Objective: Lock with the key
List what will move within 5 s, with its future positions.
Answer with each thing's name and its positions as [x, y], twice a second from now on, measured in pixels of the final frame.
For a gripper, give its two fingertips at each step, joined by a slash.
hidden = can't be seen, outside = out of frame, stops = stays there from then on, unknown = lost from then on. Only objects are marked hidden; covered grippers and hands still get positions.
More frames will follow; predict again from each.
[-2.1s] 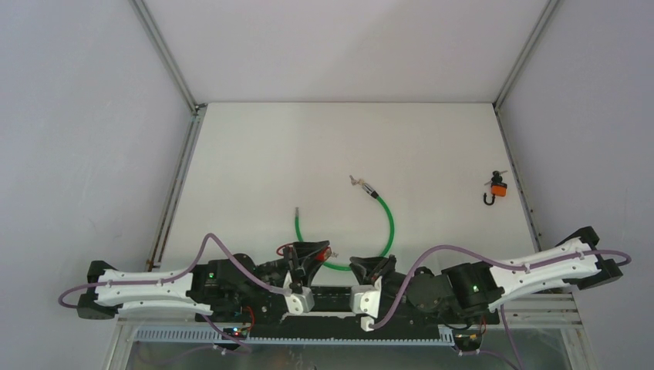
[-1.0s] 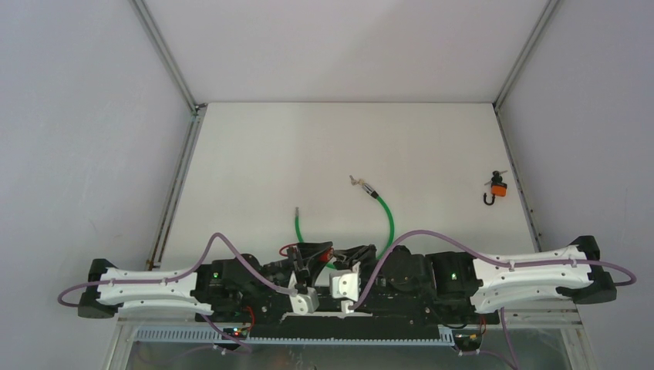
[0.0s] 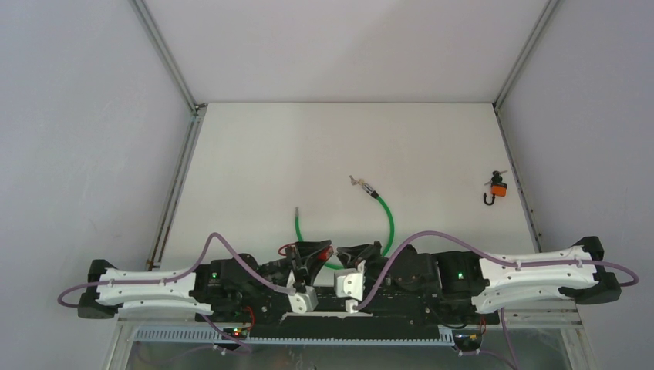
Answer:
robot's right gripper: [337, 253]/[337, 249] [348, 249]/[348, 249] [351, 248]/[351, 248] [376, 228]/[378, 224] [330, 263]/[331, 250] [327, 262]/[327, 251] [331, 255]/[332, 251] [330, 252]/[330, 248] [328, 249]/[328, 249] [330, 242]/[330, 242] [387, 204]/[387, 204]

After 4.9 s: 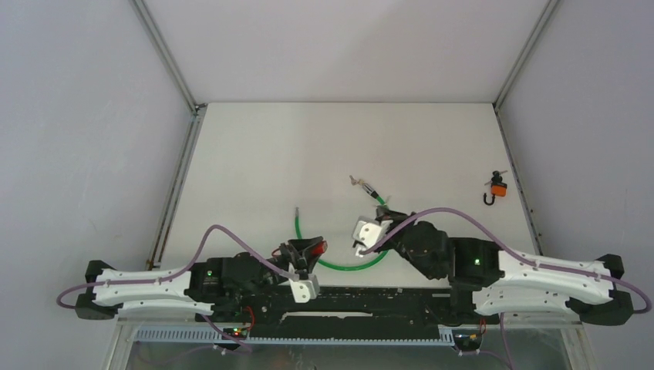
red cable padlock: [302, 250] [302, 250] [298, 239] [313, 244] [323, 254] stops
orange padlock with black keys: [497, 188] [497, 188] [497, 188] [497, 188] [497, 188] [497, 188] [497, 188] [497, 188] [491, 184] [480, 177] [468, 166]
robot's left gripper: [324, 241]/[326, 246] [321, 241]/[322, 246] [310, 224]/[314, 228] [319, 215]/[333, 221] [298, 198]/[324, 197] [271, 219]/[297, 214] [273, 223]/[298, 219] [272, 219]/[296, 216] [274, 220]/[298, 218] [275, 219]/[299, 217] [277, 214]/[301, 211]
robot's right gripper: [376, 209]/[376, 209] [385, 207]/[385, 207] [360, 225]/[380, 210] [372, 223]/[395, 218] [388, 227]/[416, 230] [421, 208]/[448, 222] [472, 171]/[495, 192] [492, 169]/[515, 187] [489, 176]/[509, 191] [495, 180]/[496, 180] [485, 161]/[495, 168]

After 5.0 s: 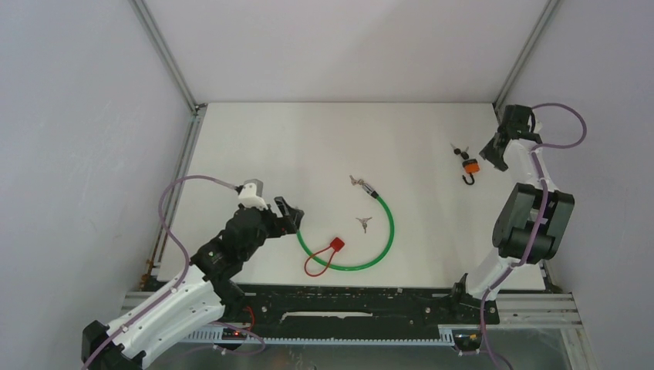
orange padlock with black keys: [468, 166] [467, 165] [468, 164] [468, 163] [465, 161] [431, 165] [377, 175] [350, 184] [355, 210] [360, 221] [362, 223]
robot's left gripper: [277, 214]/[301, 211] [274, 213]/[298, 210] [272, 212]/[296, 209] [271, 212]/[296, 209] [271, 212]/[296, 209] [272, 211]/[297, 208] [280, 192]/[306, 190] [284, 177]/[311, 180] [291, 174]/[317, 183] [305, 182]/[327, 200] [303, 180]/[325, 197]
robot's right gripper: [486, 159]/[495, 165] [466, 164]/[484, 179] [463, 145]/[481, 158] [460, 162]/[480, 171] [463, 167]/[468, 168] [440, 171]/[440, 171] [381, 176]/[381, 176] [356, 184]/[356, 184] [349, 195]/[349, 195] [354, 184]/[361, 179] [352, 204]/[368, 191]

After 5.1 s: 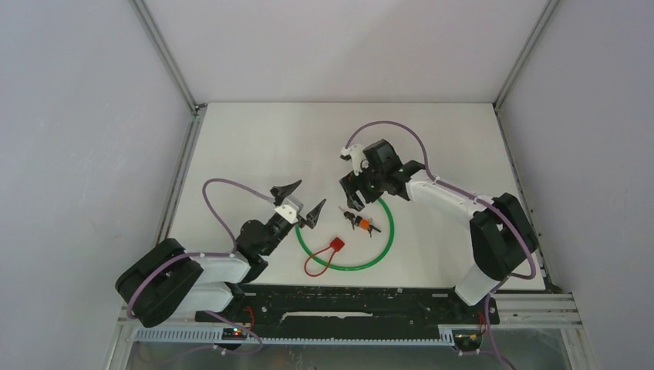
small silver keys: [368, 228] [369, 229] [368, 228] [361, 226] [345, 228] [345, 227] [344, 227] hidden hidden hidden hidden
orange padlock with black keys: [362, 223] [364, 222] [362, 222] [352, 222] [334, 221] [333, 220] [346, 211] [362, 200] [351, 208] [343, 222] [343, 223]
robot's left gripper: [303, 181]/[325, 198] [301, 180]/[323, 196] [300, 182]/[321, 197] [285, 180]/[307, 189] [281, 179]/[303, 188] [280, 179]/[302, 187] [274, 176]/[299, 182] [301, 177]/[323, 192] [332, 200]/[343, 220] [330, 198]/[342, 219] [333, 203]/[342, 222]
robot's right gripper: [349, 206]/[364, 192] [355, 219]/[364, 210] [356, 222]/[360, 217] [339, 222]/[342, 217] [331, 225]/[339, 212] [338, 225]/[342, 217] [340, 222]/[343, 218] [356, 204]/[359, 201] [345, 214]/[347, 209] [340, 223]/[341, 218] [340, 230]/[341, 225]

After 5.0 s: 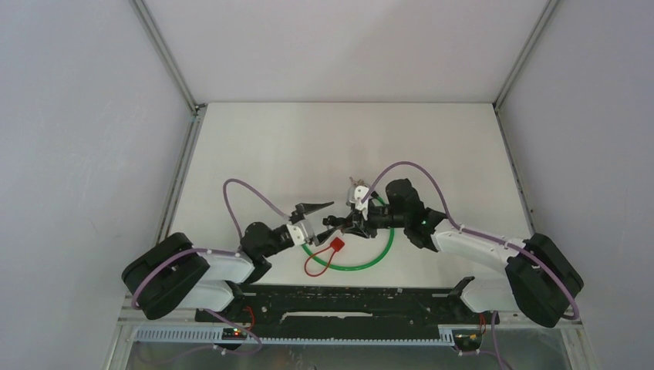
orange padlock with black keys: [343, 223] [345, 225] [343, 227] [341, 228] [338, 227] [338, 226] [335, 220] [324, 207] [337, 221] stops
robot's left gripper: [335, 204]/[344, 223] [345, 215]/[348, 227] [344, 220]/[347, 240] [344, 225]/[345, 236] [344, 226]/[345, 235] [339, 221]/[341, 229] [329, 217]/[331, 223] [316, 204]/[321, 209] [331, 219]/[334, 226] [334, 223]/[336, 230] [334, 225]/[337, 232]
robot's right gripper: [341, 229]/[341, 224] [344, 230]/[345, 225] [343, 230]/[344, 224] [343, 233]/[343, 227] [343, 233]/[344, 227] [342, 230]/[345, 218] [343, 229]/[346, 213] [353, 208]/[360, 194] [352, 216]/[355, 201] [350, 224]/[350, 210] [347, 224]/[347, 214]

